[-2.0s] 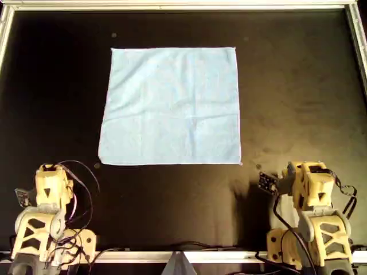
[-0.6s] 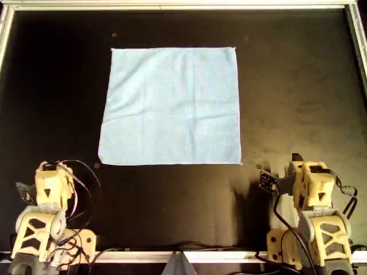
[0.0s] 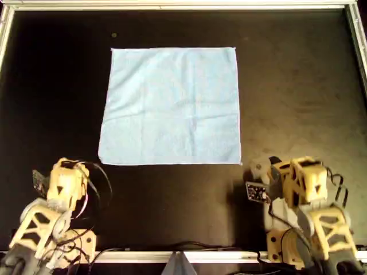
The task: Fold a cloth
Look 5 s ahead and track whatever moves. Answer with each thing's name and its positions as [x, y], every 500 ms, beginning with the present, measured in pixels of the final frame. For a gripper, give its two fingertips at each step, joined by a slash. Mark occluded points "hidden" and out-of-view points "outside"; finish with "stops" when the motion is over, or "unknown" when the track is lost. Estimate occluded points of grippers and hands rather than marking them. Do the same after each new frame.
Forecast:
light blue cloth: [172, 107] [172, 107] [172, 107] [172, 107] [172, 107] [172, 107] [173, 108] [173, 108] [173, 107] [173, 103] [172, 97]
left gripper: [75, 171]/[78, 172] [99, 165]/[102, 167] [102, 157]/[104, 165] [102, 155]/[105, 164] [104, 152]/[107, 161] [106, 148]/[109, 159] [107, 148]/[109, 156] [108, 149]/[109, 153] [108, 145]/[110, 147] [109, 134]/[110, 136] [108, 117]/[110, 119]
right gripper: [272, 158]/[272, 173] [243, 159]/[247, 168] [241, 162]/[245, 170] [238, 157]/[241, 166] [236, 149]/[239, 158] [234, 141]/[237, 150] [234, 141]/[236, 148] [234, 142]/[236, 147] [234, 138]/[236, 141] [235, 124]/[236, 127] [234, 106]/[236, 109]

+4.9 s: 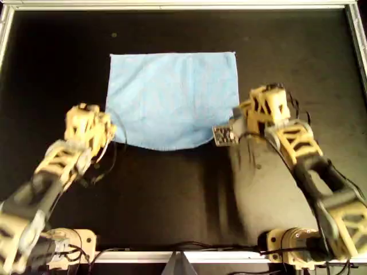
light blue cloth: [172, 100] [172, 88] [173, 83] [173, 81] stops
left gripper: [109, 125]/[111, 127] [108, 89]/[109, 91] [111, 71]/[113, 73] [111, 60]/[113, 63] [111, 58]/[113, 61] [106, 55]/[110, 61] [66, 82]/[69, 91] [59, 99]/[63, 110] [70, 116]/[74, 126] [83, 134]/[85, 143] [92, 123]/[94, 131]
right gripper: [235, 113]/[237, 116] [230, 80]/[231, 83] [227, 63]/[229, 66] [231, 57]/[233, 60] [234, 51]/[235, 56] [241, 44]/[238, 55] [291, 21]/[288, 39] outside outside [284, 123]/[280, 139] [264, 118]/[262, 132]

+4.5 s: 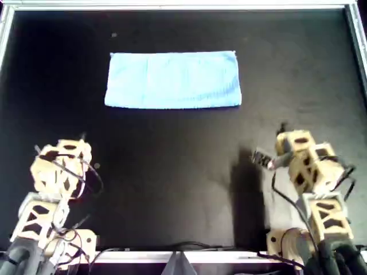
light blue cloth: [174, 80] [174, 80] [174, 80] [174, 80] [174, 80] [174, 80] [174, 80] [174, 80] [173, 79] [172, 81] [172, 93]
left gripper: [83, 134]/[85, 143] [92, 123]/[94, 131] [100, 111]/[103, 119] [105, 104]/[108, 112] [109, 100]/[111, 109] [110, 97]/[112, 107] [111, 97]/[113, 103] [112, 96]/[114, 100] [112, 97]/[114, 99] [112, 99]/[113, 102] [109, 112]/[111, 114]
right gripper: [284, 123]/[280, 139] [264, 118]/[262, 132] [245, 114]/[244, 125] [235, 108]/[235, 119] [232, 102]/[232, 112] [232, 95]/[232, 104] [232, 92]/[230, 101] [231, 89]/[229, 97] [230, 88]/[229, 93] [231, 91]/[230, 94] [235, 102]/[234, 105]

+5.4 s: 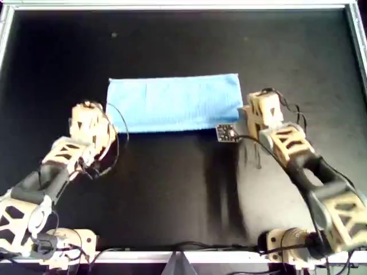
light blue cloth: [174, 104] [180, 118] [179, 125] [178, 130] [178, 132] [179, 133] stops
left gripper: [110, 121]/[112, 124] [113, 137]/[115, 140] [113, 144]/[115, 146] [112, 147]/[114, 150] [110, 145]/[112, 153] [100, 149]/[102, 158] [80, 135]/[83, 145] [67, 132]/[69, 142] stops
right gripper: [240, 112]/[239, 115] [247, 127]/[246, 129] [247, 134]/[246, 138] [246, 138]/[244, 143] [247, 139]/[245, 150] [257, 148]/[254, 162] [274, 137]/[269, 154] [280, 134]/[274, 152] [277, 134]/[271, 153] [248, 148]/[247, 163] [245, 149]/[245, 161]

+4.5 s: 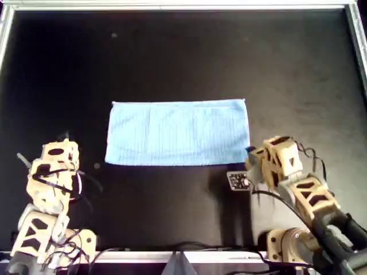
light blue cloth: [179, 133] [180, 134] [181, 135] [182, 136] [182, 136] [182, 136] [181, 135] [181, 135] [181, 135] [171, 134] [156, 133]
right gripper: [248, 148]/[247, 163] [245, 149]/[245, 161] [243, 149]/[243, 159] [245, 152]/[247, 164] [244, 156]/[246, 167] [242, 159]/[243, 167] [238, 148]/[240, 156] [237, 143]/[238, 149] [237, 143]/[238, 147] [212, 135]/[213, 138] [171, 123]/[171, 127]

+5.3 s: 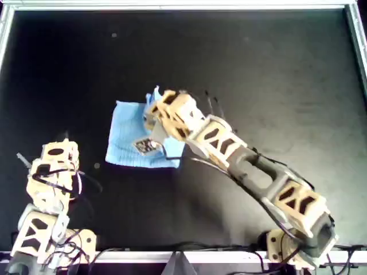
left gripper: [67, 132]/[69, 142] [67, 132]/[69, 142] [67, 132]/[69, 142] [67, 132]/[69, 142] [67, 132]/[69, 142] [67, 132]/[69, 142] [67, 132]/[69, 142] [67, 132]/[69, 142] [71, 146]/[73, 154] [69, 162]/[72, 166] [68, 175]/[71, 177]
right gripper: [146, 116]/[146, 120] [129, 131]/[130, 134] [119, 139]/[119, 144] [111, 143]/[111, 150] [124, 131]/[124, 141] [213, 60]/[217, 74] [345, 87]/[336, 110] [326, 120]/[319, 137] [321, 128]/[313, 144] [295, 147]/[290, 161] [288, 165]/[284, 172]

